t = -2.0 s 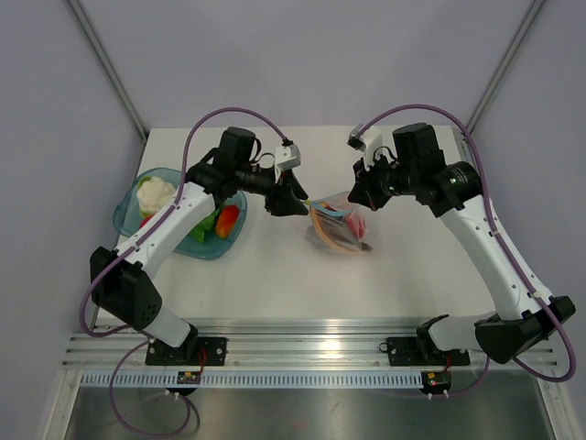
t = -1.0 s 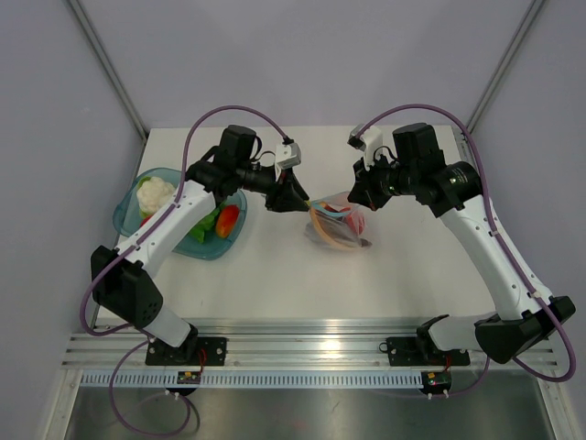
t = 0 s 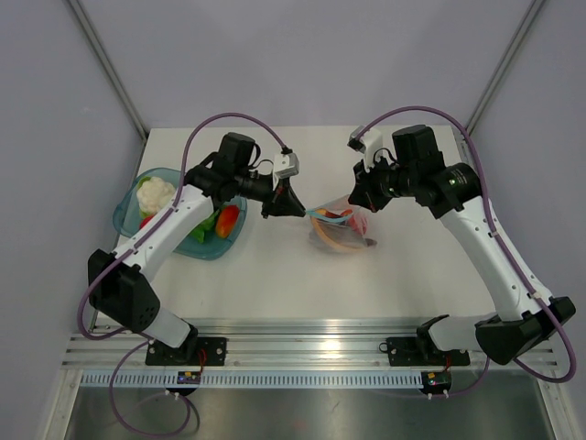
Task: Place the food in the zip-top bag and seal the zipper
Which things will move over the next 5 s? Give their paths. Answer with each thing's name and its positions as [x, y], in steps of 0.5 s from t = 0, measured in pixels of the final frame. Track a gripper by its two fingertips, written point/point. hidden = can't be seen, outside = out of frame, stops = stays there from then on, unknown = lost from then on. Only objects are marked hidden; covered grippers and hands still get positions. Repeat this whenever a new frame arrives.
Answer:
clear zip-top bag with blue zipper: [341, 225] [340, 226] [340, 220] [333, 221] [329, 216] [327, 219] [327, 220] [328, 219] [326, 219] [322, 226] [321, 227]
red tomato: [354, 222] [355, 226] [356, 218] [347, 220] [343, 215] [345, 219] [345, 221] [346, 220] [344, 220] [336, 223] [334, 224]
brown food slice with orange rim: [340, 232] [337, 234] [340, 229] [332, 232] [326, 229] [324, 230] [324, 232] [326, 232] [323, 231] [317, 233] [315, 234]
dark purple round fruit: [321, 237] [320, 238] [324, 230] [320, 230] [318, 224] [317, 225] [317, 226] [317, 226] [314, 225] [311, 225] [309, 225]
robot's left gripper: [305, 212]/[305, 213] [302, 209]/[302, 210] [296, 216]/[296, 216] [297, 208]/[297, 209] [292, 196]/[295, 211] [281, 186]/[285, 203] [278, 202]/[283, 218] [281, 204]/[285, 216] [286, 212]/[286, 212] stops
robot's right gripper: [351, 199]/[351, 199] [350, 198]/[350, 198] [347, 207]/[347, 207] [346, 189]/[346, 189] [340, 188]/[340, 188] [339, 196]/[339, 196] [339, 195]/[339, 195] [338, 193]/[338, 193] [336, 192]/[339, 189] [313, 192]/[318, 179] [294, 209]/[297, 199]

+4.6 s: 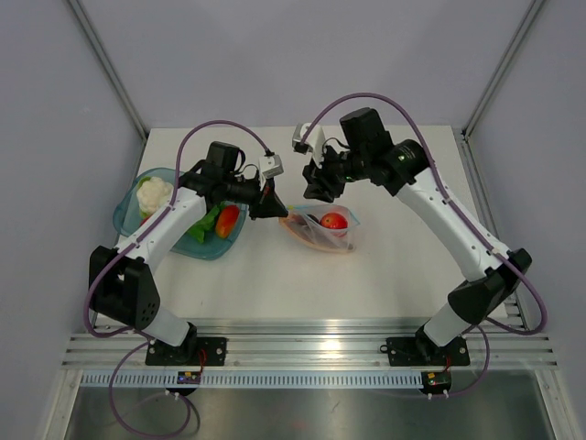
clear zip-top bag with blue zipper: [320, 227] [321, 227] [321, 227] [321, 227] [321, 226] [321, 227] [321, 228] [314, 229] [298, 220] [297, 220] [306, 197]
red tomato: [334, 224] [334, 224] [333, 224] [333, 223] [333, 223] [332, 223] [332, 223] [326, 224] [311, 221] [310, 222] [316, 201]
brown food slice with orange rim: [315, 234] [315, 234] [315, 234] [315, 234] [315, 233] [314, 233] [313, 234] [308, 235] [294, 228] [292, 227] [300, 205]
dark purple round fruit: [309, 225] [309, 225] [309, 225] [309, 225] [309, 225] [308, 226] [307, 227] [299, 229] [282, 228] [279, 228] [283, 206]
robot's left gripper: [288, 214]/[288, 214] [288, 214]/[288, 214] [289, 215]/[289, 215] [288, 217]/[288, 217] [289, 216]/[289, 216] [289, 214]/[289, 214] [289, 215]/[289, 215] [282, 210]/[282, 210] [268, 196]/[268, 196] [268, 195]/[268, 195] [279, 185]/[279, 185]
robot's right gripper: [305, 195]/[308, 184] [293, 210]/[296, 200] [288, 211]/[291, 203] [287, 211]/[289, 205] [286, 213]/[288, 207] [290, 213]/[291, 210] [291, 212]/[291, 212] [300, 211]/[300, 211] [332, 203]/[332, 203] [344, 211]/[344, 211] [355, 200]/[355, 200]

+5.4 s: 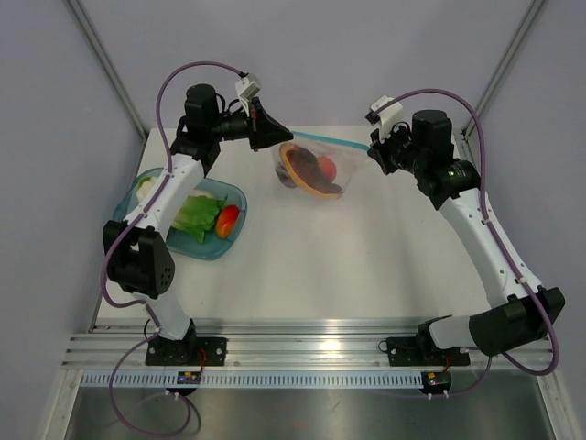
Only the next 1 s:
clear zip-top bag with blue zipper: [318, 163] [326, 204] [328, 216]
red tomato: [324, 169] [358, 189] [353, 202]
brown food slice with orange rim: [309, 171] [331, 200] [335, 208]
dark purple round fruit: [287, 174] [336, 180] [337, 181]
robot's left gripper: [292, 134]/[293, 134] [274, 139]/[289, 153] [228, 172]/[256, 176]
robot's right gripper: [372, 150]/[372, 150] [368, 203]/[396, 187] [397, 165]/[431, 174]

